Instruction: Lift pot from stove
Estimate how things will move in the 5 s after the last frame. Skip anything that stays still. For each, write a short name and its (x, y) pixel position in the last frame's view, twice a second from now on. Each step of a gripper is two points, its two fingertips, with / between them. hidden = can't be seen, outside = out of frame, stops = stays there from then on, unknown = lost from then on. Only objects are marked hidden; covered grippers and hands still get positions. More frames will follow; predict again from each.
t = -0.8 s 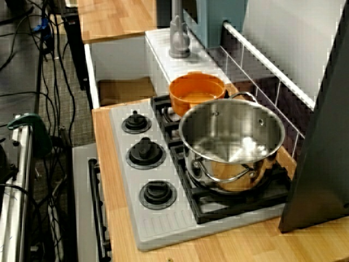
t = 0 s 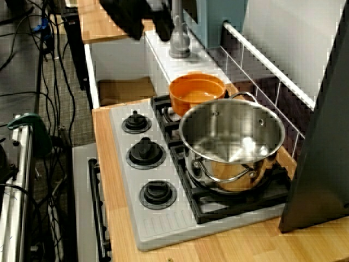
orange plastic pot: (197, 95) (197, 95) (197, 95) (197, 95) (197, 95) (185, 89) (179, 78) (174, 67) (168, 54) (174, 42) (180, 27)
black robot gripper: (136, 39)/(165, 40) (147, 65)/(179, 67) (153, 70)/(186, 72) (154, 76)/(187, 79) (151, 91)/(182, 95) (157, 92)/(167, 91) (150, 80)/(160, 78) (143, 68)/(152, 66) (137, 57)/(147, 53) (142, 46)/(153, 39) (147, 33)/(159, 23)

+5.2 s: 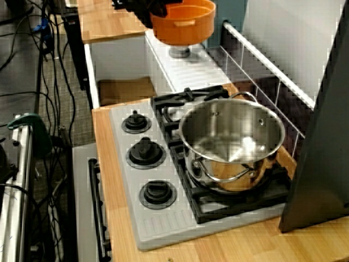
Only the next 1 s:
orange plastic pot: (183, 21) (183, 15) (183, 8)
black robot gripper: (149, 27)/(161, 16) (149, 22)/(161, 10) (149, 17)/(161, 4)

